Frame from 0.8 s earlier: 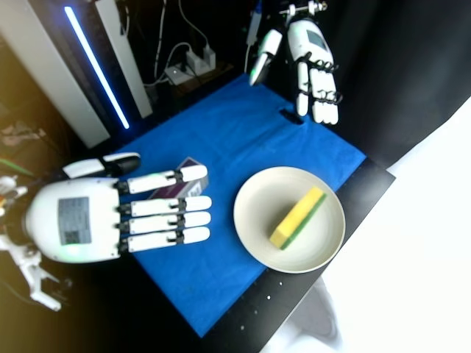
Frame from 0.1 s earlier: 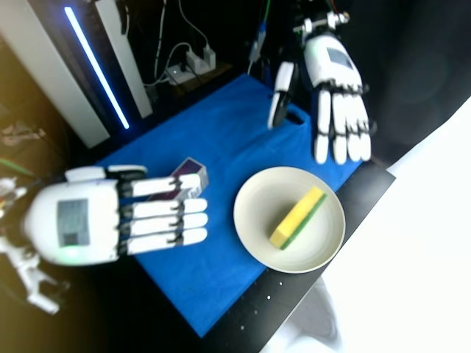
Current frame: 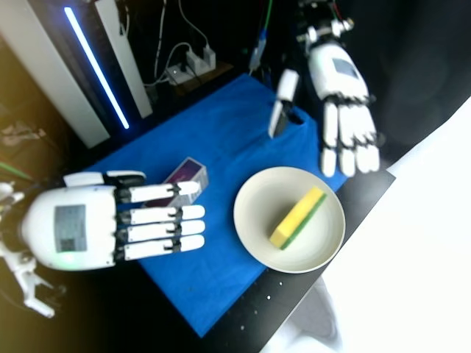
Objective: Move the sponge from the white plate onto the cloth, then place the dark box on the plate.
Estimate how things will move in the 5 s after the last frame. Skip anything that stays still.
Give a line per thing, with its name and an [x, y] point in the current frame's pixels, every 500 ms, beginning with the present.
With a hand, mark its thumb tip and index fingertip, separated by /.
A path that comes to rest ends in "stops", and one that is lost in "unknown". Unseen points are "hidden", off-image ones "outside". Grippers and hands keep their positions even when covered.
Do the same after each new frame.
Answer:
yellow and green sponge: [298, 218] [298, 218] [288, 206] [268, 156] [252, 120] [253, 138] [254, 152] [254, 152] [254, 152] hidden hidden
dark purple box: [177, 189] [177, 189] [177, 189] [177, 189] [177, 189] [177, 189] [177, 189] [174, 188] [178, 181] [221, 161] [263, 141]
left robot hand: [144, 177]/[198, 187] [148, 175]/[202, 183] [152, 173]/[206, 182] [152, 170]/[204, 181] [149, 165]/[203, 179] [140, 155]/[203, 169] [134, 150]/[204, 163] [146, 167]/[201, 178] [165, 180]/[196, 190] [206, 163]/[240, 172] [247, 147]/[284, 154]
right robot hand: [272, 137]/[328, 175] [280, 178]/[328, 224] [307, 187]/[320, 202] [287, 141]/[295, 154] [267, 103]/[275, 116] [250, 94]/[276, 114] [236, 81]/[279, 101] [235, 69]/[285, 71] [236, 74]/[286, 79] [236, 77]/[287, 81] [235, 79]/[288, 84]

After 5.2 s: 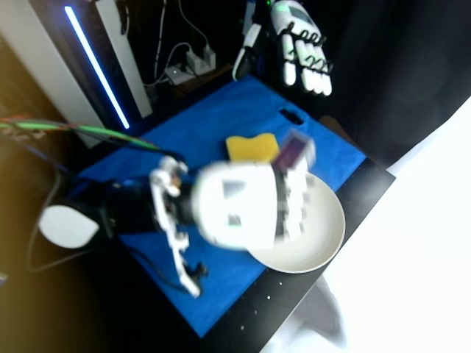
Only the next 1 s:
dark purple box: [285, 166] [289, 186] [288, 193]
left robot hand: [269, 171]/[305, 179] [274, 185]/[315, 201] [249, 157]/[341, 176]

